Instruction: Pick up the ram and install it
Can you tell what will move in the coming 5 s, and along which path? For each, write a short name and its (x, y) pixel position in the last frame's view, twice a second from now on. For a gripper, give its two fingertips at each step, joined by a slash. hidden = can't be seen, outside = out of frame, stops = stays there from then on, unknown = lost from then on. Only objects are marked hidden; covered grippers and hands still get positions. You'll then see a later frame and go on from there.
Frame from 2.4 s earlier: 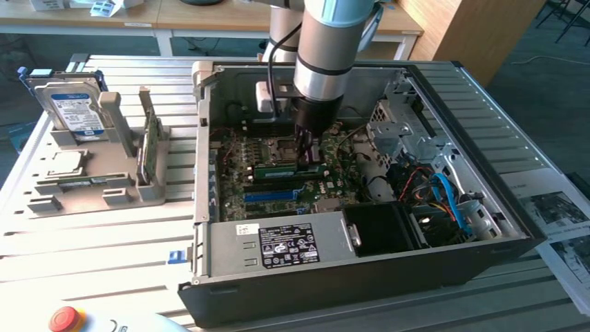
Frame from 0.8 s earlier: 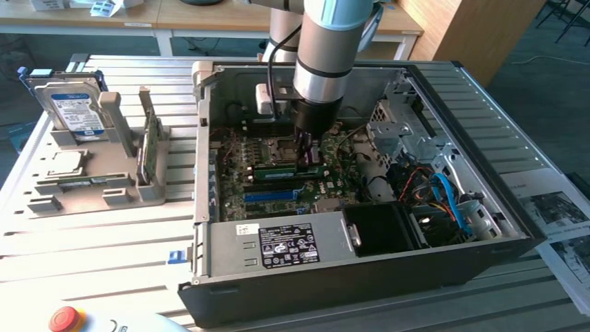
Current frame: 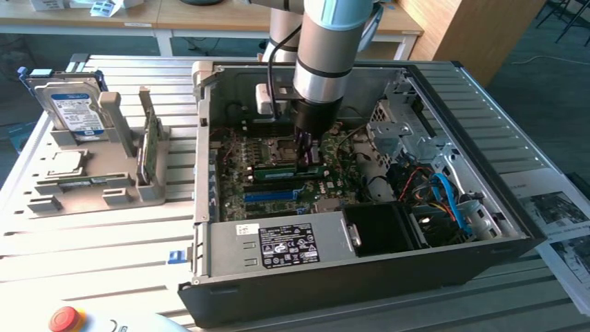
gripper: (300, 169)/(300, 171) (299, 167)/(301, 173) (299, 167)/(301, 173) (299, 167)/(301, 173) (300, 165)/(301, 171) (301, 160)/(302, 166) (302, 154)/(303, 160) (303, 147)/(305, 153) (304, 143)/(305, 149) (305, 139)/(306, 146) (305, 136)/(307, 142)

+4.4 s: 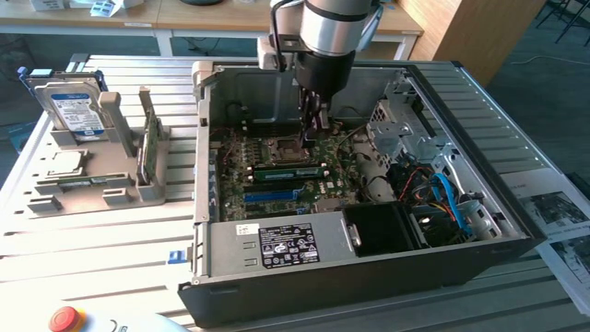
gripper: (304, 140)/(306, 147) (305, 136)/(307, 143) (306, 133)/(307, 139) (306, 130)/(308, 136) (307, 126)/(309, 132) (308, 121)/(310, 127) (309, 117)/(311, 123) stops

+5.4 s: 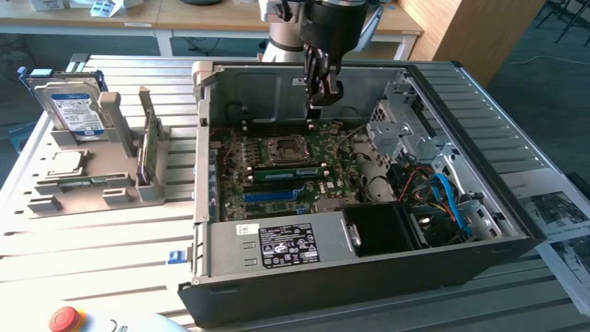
gripper: (310, 117)/(310, 117) (310, 117)/(310, 117) (310, 117)/(310, 117) (311, 117)/(311, 117) (314, 118)/(314, 118) (320, 118)/(320, 118) (325, 119)/(325, 119) stops

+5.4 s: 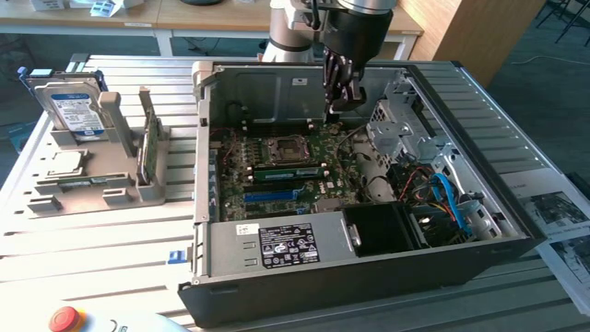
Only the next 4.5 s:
gripper: (329, 122)/(329, 122) (328, 124)/(328, 124) (328, 127)/(328, 127) (327, 129)/(327, 129) (326, 131)/(326, 131) (326, 133)/(326, 133) (325, 138)/(325, 138) (324, 141)/(324, 142) stops

